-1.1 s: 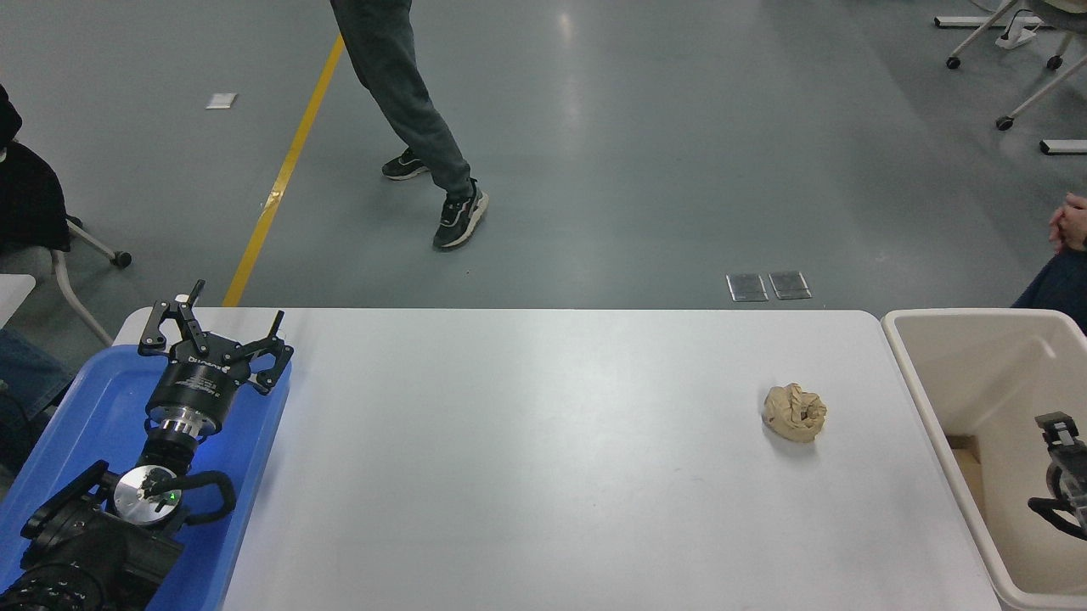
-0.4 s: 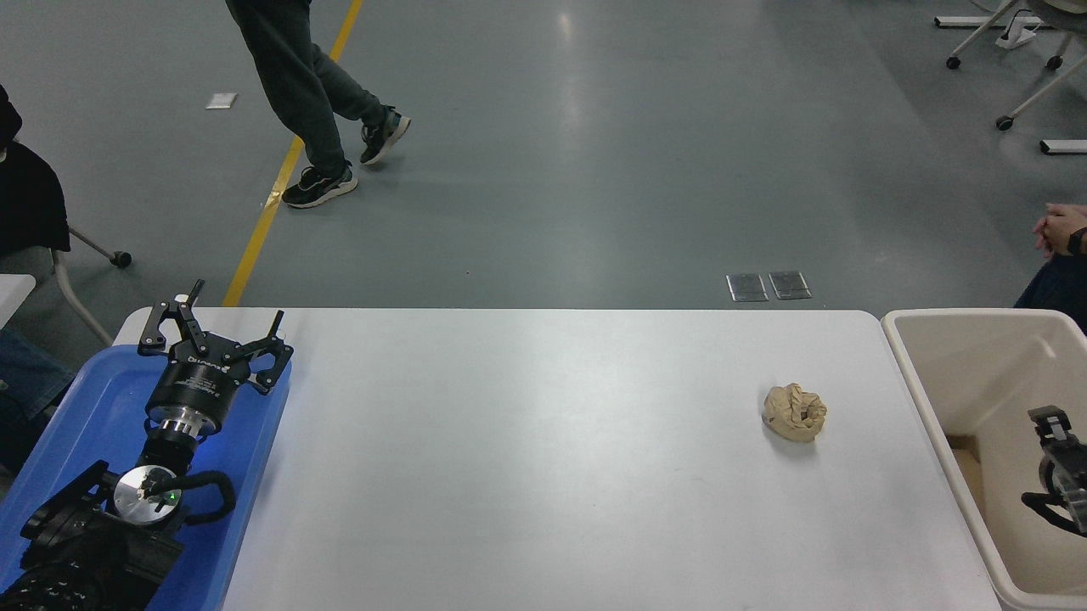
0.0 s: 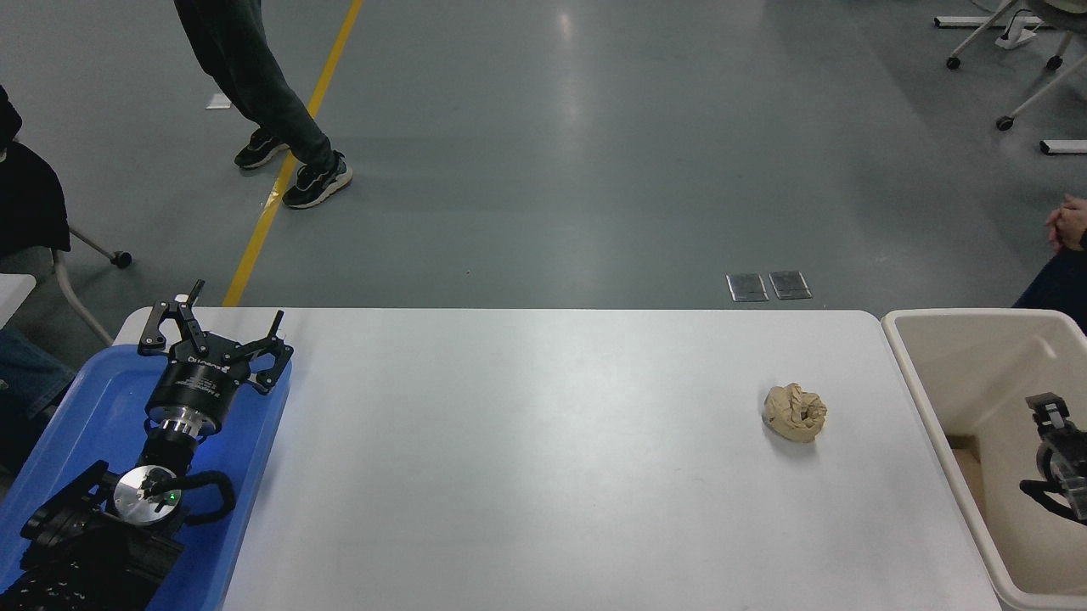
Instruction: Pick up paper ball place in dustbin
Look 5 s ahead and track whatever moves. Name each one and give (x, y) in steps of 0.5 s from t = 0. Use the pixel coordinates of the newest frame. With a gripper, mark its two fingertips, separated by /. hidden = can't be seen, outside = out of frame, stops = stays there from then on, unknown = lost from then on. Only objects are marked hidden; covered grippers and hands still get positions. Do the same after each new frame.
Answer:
crumpled brown paper ball: (793, 412) (793, 412) (793, 412) (793, 412) (793, 412) (793, 412) (793, 412) (793, 412) (794, 414) (804, 407) (821, 392)
robot's right gripper: (1053, 425)/(1085, 494) (1048, 406)/(1078, 474) (968, 312)/(1019, 368) (817, 285)/(903, 309) (773, 274)/(877, 278) (754, 291)/(850, 295) (754, 318)/(827, 340) (762, 378)/(825, 405) (780, 402)/(834, 423) (800, 416)/(800, 416) (820, 396)/(820, 396)

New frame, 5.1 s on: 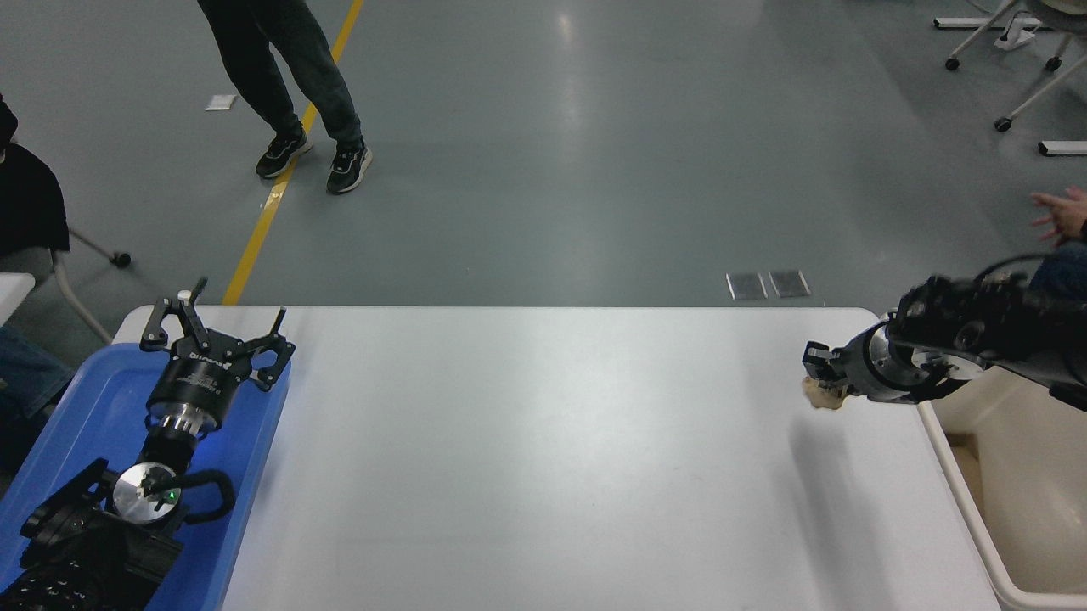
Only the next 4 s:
crumpled brown paper ball: (825, 389) (852, 339) (866, 273) (905, 262) (965, 310) hidden hidden hidden hidden
robot's right gripper: (834, 391)/(834, 391) (862, 360)/(862, 360) (872, 269)/(872, 269) (914, 261)/(914, 261) (980, 308)/(980, 308) (1042, 408)/(1045, 410) (1021, 424)/outside (990, 390)/(1057, 441) (831, 346)/(905, 381)

